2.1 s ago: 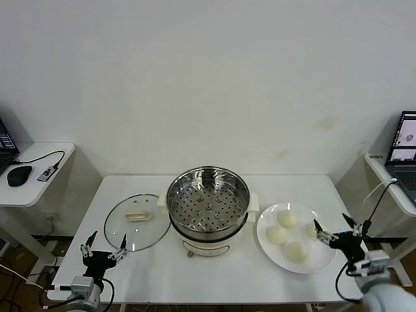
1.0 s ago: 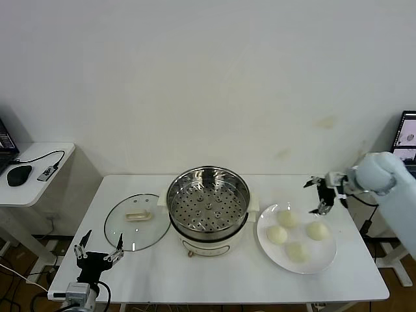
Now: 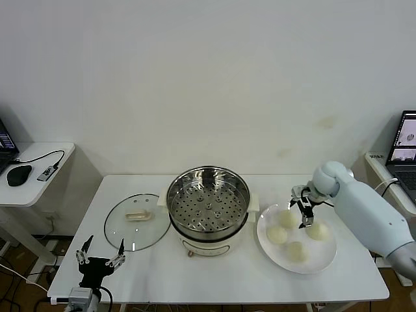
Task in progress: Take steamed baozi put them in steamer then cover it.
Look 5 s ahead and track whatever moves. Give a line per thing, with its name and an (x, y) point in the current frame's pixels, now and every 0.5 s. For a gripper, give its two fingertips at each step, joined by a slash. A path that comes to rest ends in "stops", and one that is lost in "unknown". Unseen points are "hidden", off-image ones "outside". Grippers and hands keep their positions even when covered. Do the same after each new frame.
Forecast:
white baozi: (288, 218) (288, 218) (288, 218) (288, 210) (276, 180) (241, 156) (219, 165) (212, 175) (208, 184) stops
robot's left gripper: (94, 235)/(124, 239) (95, 237)/(125, 240) (96, 237)/(126, 241) (99, 236)/(128, 240) (95, 235)/(125, 239) (89, 235)/(120, 239) (89, 239)/(120, 243) (90, 240)/(120, 244) (91, 243)/(121, 246) stops
robot's right gripper: (290, 209)/(297, 229) (287, 209)/(294, 229) (288, 213)/(292, 226) (291, 201)/(294, 213) (268, 160)/(272, 172) (224, 152)/(234, 162) (210, 165)/(224, 170) (206, 177)/(219, 180) (202, 183)/(215, 186) (200, 182)/(219, 187) (201, 166)/(222, 177)

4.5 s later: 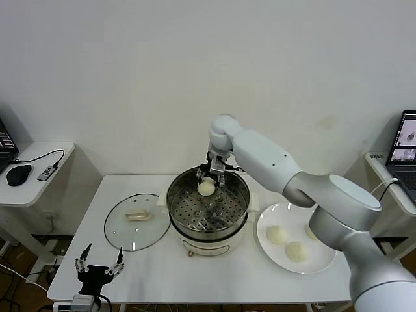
white baozi: (277, 235) (277, 235) (277, 235) (277, 235) (277, 235) (277, 235) (277, 235) (277, 235) (277, 235) (280, 228) (286, 211)
robot's left gripper: (92, 244)/(122, 247) (93, 243)/(122, 246) (96, 240)/(125, 243) (101, 241)/(130, 245) (101, 244)/(130, 248) (101, 247)/(130, 250) (101, 249)/(130, 252) (101, 249)/(129, 253) (101, 250)/(129, 254) (101, 249)/(129, 253) (102, 245)/(131, 249)
robot's right gripper: (200, 182)/(219, 187) (201, 166)/(222, 177) (245, 148)/(256, 171) (301, 172)/(304, 197) (306, 202)/(307, 226) (292, 215)/(293, 238) (282, 221)/(283, 243) (277, 224)/(279, 246) (278, 227)/(279, 247) (281, 225)/(282, 240) (289, 199)/(290, 215)

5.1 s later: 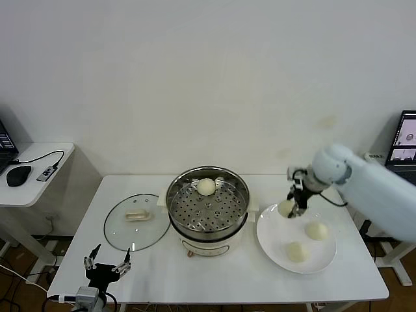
white baozi: (287, 208) (265, 174) (219, 178) (198, 193) (192, 202) (189, 206) stops
robot's left gripper: (101, 243)/(130, 247) (98, 238)/(128, 242) (96, 234)/(126, 238) (98, 235)/(128, 239) (100, 237)/(130, 241) (102, 237)/(131, 241) (103, 238)/(132, 242) (107, 239)/(135, 243) (110, 243)/(138, 247) (109, 246)/(137, 250) (110, 248)/(138, 252)
robot's right gripper: (287, 191)/(288, 207) (254, 166)/(256, 182) (213, 176)/(215, 192) (195, 189)/(197, 205) (189, 197)/(191, 213) (190, 193)/(191, 214) (216, 171)/(219, 193) (271, 177)/(276, 201) (294, 210)/(301, 235) (299, 230)/(306, 254) (297, 238)/(303, 261)

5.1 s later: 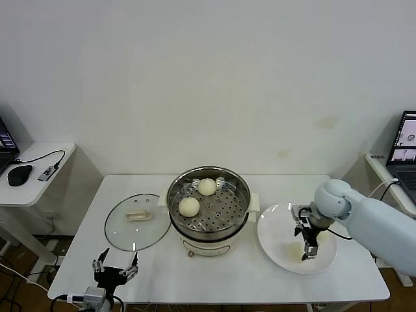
white baozi: (296, 252) (296, 252) (298, 242) (301, 229) (291, 217) (264, 207) (236, 197) (220, 204) (212, 220) (208, 222) (207, 222)
robot's left gripper: (110, 248)/(138, 252) (111, 249)/(139, 253) (111, 250)/(139, 254) (112, 247)/(140, 251) (107, 241)/(135, 244) (103, 239)/(131, 242) (103, 240)/(132, 242) stops
robot's right gripper: (297, 238)/(303, 262) (297, 240)/(303, 263) (299, 244)/(303, 262) (304, 236)/(307, 251) (285, 179)/(290, 194) (235, 166)/(247, 179) (220, 188)/(237, 193) (212, 209)/(229, 210) (203, 223)/(220, 222) (201, 224)/(218, 223) (197, 213)/(223, 215)

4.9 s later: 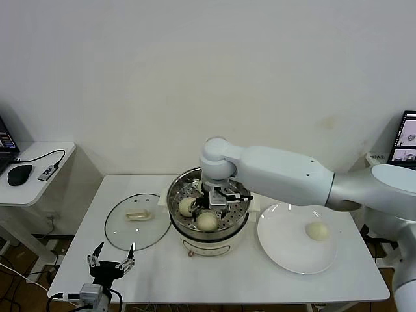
white baozi: (317, 230) (317, 230) (317, 230) (317, 230) (317, 230) (317, 230) (317, 230) (317, 230) (304, 214) (291, 198) (278, 182)
robot's left gripper: (105, 242)/(133, 244) (106, 240)/(135, 243) (110, 239)/(138, 243) (112, 244)/(139, 248) (111, 247)/(138, 251) (111, 249)/(138, 252) (112, 250)/(139, 254) (112, 251)/(139, 254) (112, 251)/(139, 254) (111, 243)/(138, 247) (108, 237)/(136, 241)
robot's right gripper: (196, 218)/(222, 219) (224, 183)/(248, 196) (286, 177)/(297, 201) (311, 200)/(316, 223) (315, 212)/(320, 234) (314, 216)/(319, 238) (317, 220)/(323, 241) (316, 220)/(322, 241) (315, 221)/(320, 237) (310, 206)/(313, 222) (274, 175)/(277, 192)

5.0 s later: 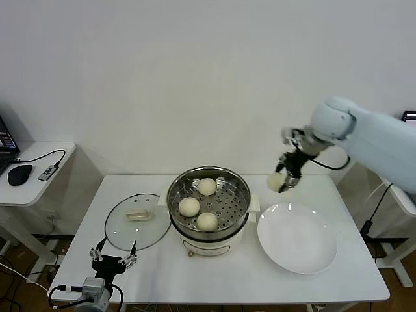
white baozi: (278, 182) (245, 184) (230, 190) (228, 197) (229, 200) stops
robot's left gripper: (108, 237)/(136, 241) (106, 236)/(135, 240) (105, 234)/(134, 238) (107, 236)/(135, 241) (108, 237)/(136, 242) (107, 234)/(136, 239) (105, 229)/(134, 230) (102, 219)/(130, 221) (98, 202)/(123, 212) (121, 201)/(133, 215) (128, 205)/(136, 220)
robot's right gripper: (274, 175)/(277, 192) (239, 175)/(243, 192) (228, 182)/(231, 199) (229, 190)/(232, 206) (231, 188)/(234, 209) (234, 154)/(232, 178) (259, 119)/(241, 140) (314, 149)/(289, 153) (327, 202)/(303, 201) (328, 220)/(303, 218) (329, 225)/(304, 223)

